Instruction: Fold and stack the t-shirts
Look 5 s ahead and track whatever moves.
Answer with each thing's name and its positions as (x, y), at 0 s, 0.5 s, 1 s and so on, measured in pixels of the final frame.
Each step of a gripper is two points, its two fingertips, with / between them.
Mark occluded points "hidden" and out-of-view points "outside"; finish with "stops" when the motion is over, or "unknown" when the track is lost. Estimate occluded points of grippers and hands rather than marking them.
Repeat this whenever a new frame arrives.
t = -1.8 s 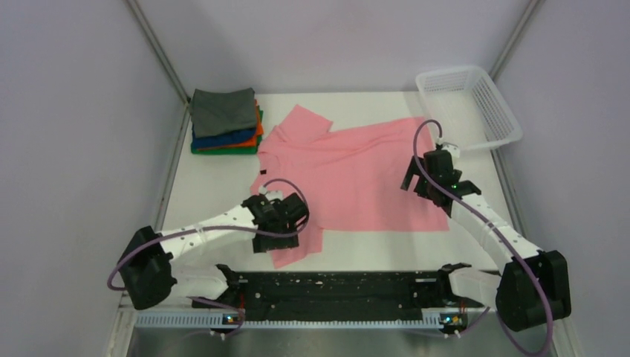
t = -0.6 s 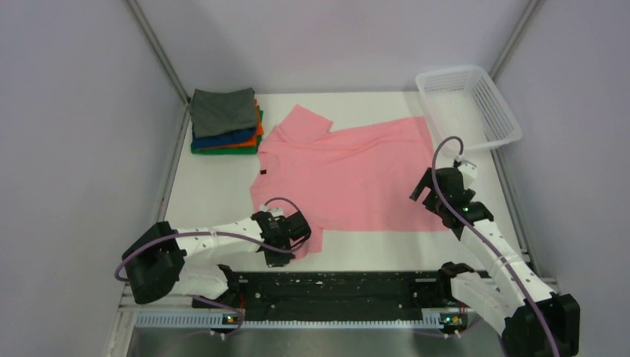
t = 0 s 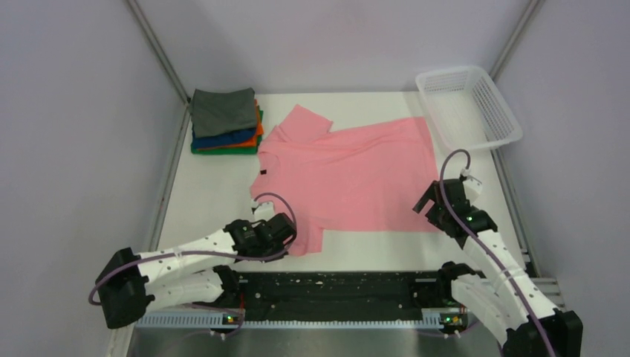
pink t-shirt: (348, 181) (348, 181) (348, 181) (348, 181) (348, 181) (347, 184) (347, 183) (348, 175) (348, 166) stops
robot's left gripper: (280, 254)/(280, 254) (284, 247)/(284, 247) (286, 251)/(286, 251) (286, 263)/(286, 263) (286, 264)/(286, 264) (287, 268)/(287, 268) (302, 244)/(302, 244) (310, 178)/(310, 178) (295, 153)/(295, 153) (284, 144)/(299, 137) (282, 165)/(304, 154)
robot's right gripper: (420, 207)/(446, 224) (426, 220)/(444, 237) (435, 227)/(435, 227) (437, 224)/(443, 231) (439, 219)/(439, 220) (442, 221)/(443, 221) (438, 219)/(438, 219) (436, 192)/(437, 192) (443, 181)/(444, 181) (439, 173)/(440, 175) (416, 167)/(439, 184)

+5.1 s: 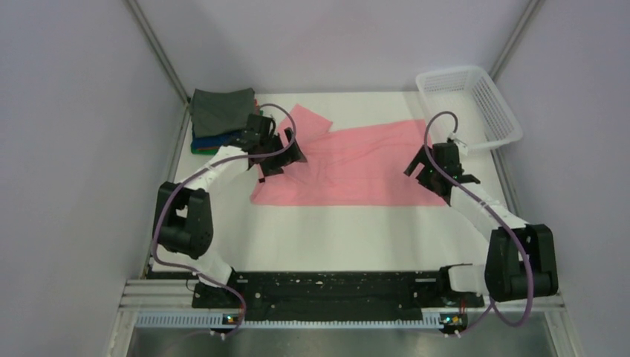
pink t-shirt: (348, 165) (343, 173) (339, 200) (339, 205) stops
robot's left gripper: (284, 171)/(306, 160) (288, 196)/(309, 184) (283, 236)/(304, 223) (275, 232)/(298, 218) (272, 187)/(297, 176) (266, 158)/(289, 148) (264, 143)/(284, 137) (268, 140)/(279, 137) (275, 139)/(275, 139) (279, 146)/(279, 146) (286, 147)/(286, 147)
robot's right gripper: (408, 170)/(431, 185) (388, 183)/(412, 193) (395, 219)/(420, 231) (394, 228)/(418, 241) (389, 208)/(413, 219) (391, 215)/(416, 226) (390, 208)/(415, 218) (389, 205)/(414, 215) (402, 186)/(429, 199) (398, 151)/(423, 161) (404, 144)/(422, 149)

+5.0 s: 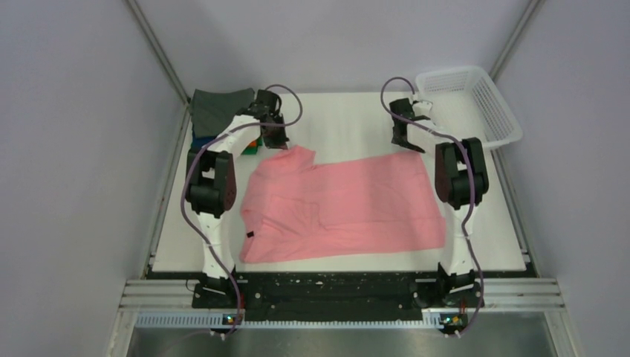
pink t-shirt: (341, 207) (341, 207) (341, 207) (343, 211) (346, 215) (348, 218) (348, 218) (347, 219) (347, 223) (347, 221) (347, 214)
robot's left gripper: (286, 147)/(286, 147) (287, 150)/(287, 150) (287, 154)/(287, 154) (285, 159)/(285, 159) (280, 178)/(280, 178) (272, 189)/(272, 189) (267, 191)/(267, 191) (271, 179)/(271, 179) (270, 215)/(270, 215) (265, 243)/(286, 234) (286, 226)/(305, 210)
robot's right gripper: (404, 143)/(422, 149) (411, 149)/(419, 151) (415, 152)/(416, 152) (422, 154)/(422, 154) (431, 161)/(431, 162) (437, 165)/(437, 165) (439, 167)/(440, 167) (436, 165)/(437, 165) (442, 191)/(444, 192) (428, 195)/(457, 204) (381, 200)/(405, 206)

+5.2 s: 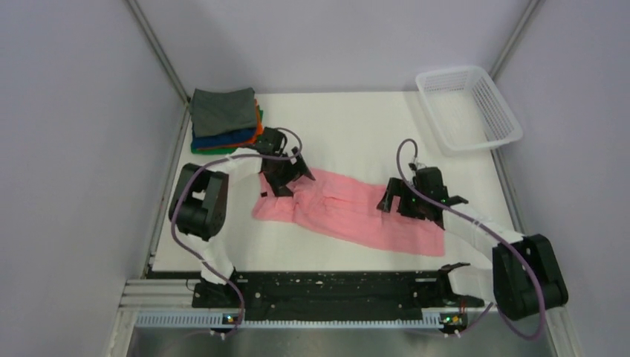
pink t-shirt: (348, 211) (346, 194) (343, 178) (341, 173) (341, 173) (341, 173) (341, 177) (343, 179) (343, 167) (342, 158) (342, 151)
robot's left gripper: (293, 195)/(313, 180) (325, 136)/(340, 120) (335, 116)/(346, 99) (316, 80)/(336, 67) (297, 210)/(321, 204) (309, 250)/(318, 247) (323, 249)/(323, 249) (322, 260)/(322, 260) (330, 212)/(330, 212) (318, 162)/(318, 162) (314, 157)/(314, 157)
robot's right gripper: (378, 207)/(401, 212) (352, 236)/(372, 235) (330, 243)/(349, 235) (350, 227)/(373, 223) (371, 234)/(393, 237) (373, 239)/(385, 241) (377, 244)/(377, 244) (375, 260)/(376, 260) (371, 215)/(371, 215) (372, 162)/(372, 162) (370, 153)/(370, 153)

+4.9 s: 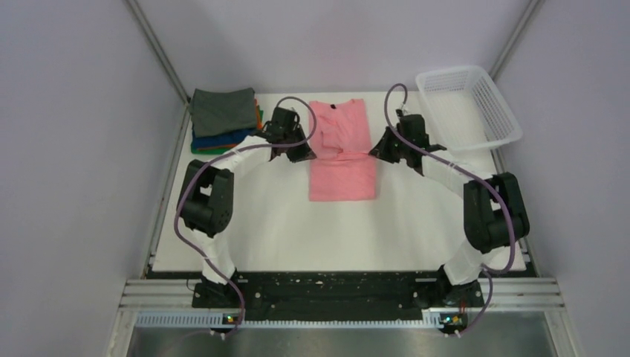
pink t-shirt: (342, 151) (342, 151) (342, 151) (342, 151) (342, 151) (342, 165) (341, 187) (341, 185) (340, 181) stops
robot's left gripper: (314, 156)/(314, 156) (304, 153)/(325, 143) (296, 195)/(318, 185) (311, 200)/(318, 196) (316, 198)/(316, 198) (315, 213)/(315, 213) (313, 235)/(313, 235) (305, 203)/(305, 203) (302, 162)/(302, 162) (305, 151)/(305, 151) (291, 160)/(313, 152)
robot's right gripper: (370, 153)/(371, 153) (358, 143)/(378, 149) (369, 185)/(389, 192) (370, 194)/(381, 199) (370, 195)/(375, 197) (373, 209)/(373, 209) (383, 231)/(383, 231) (382, 198)/(382, 198) (377, 160)/(378, 160) (372, 152)/(373, 152) (362, 147)/(378, 154)

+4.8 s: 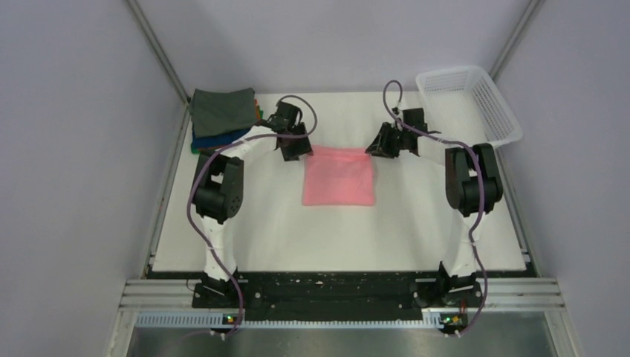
pink t-shirt: (339, 177) (339, 177) (339, 176) (332, 169) (289, 140) (260, 113) (252, 96) (244, 89) (239, 96) (258, 93) (267, 92)
robot's left gripper: (298, 159)/(312, 153) (291, 175)/(314, 167) (311, 177)/(326, 173) (313, 163)/(313, 163) (263, 129)/(263, 129) (252, 98)/(252, 98) (249, 84)/(249, 84) (231, 71)/(231, 71) (231, 77)/(231, 77) (247, 71)/(247, 71) (251, 70)/(251, 70)
robot's right gripper: (366, 151)/(371, 154) (373, 153)/(394, 161) (379, 183)/(401, 189) (387, 176)/(411, 182) (389, 178)/(413, 183) (393, 180)/(417, 186) stops

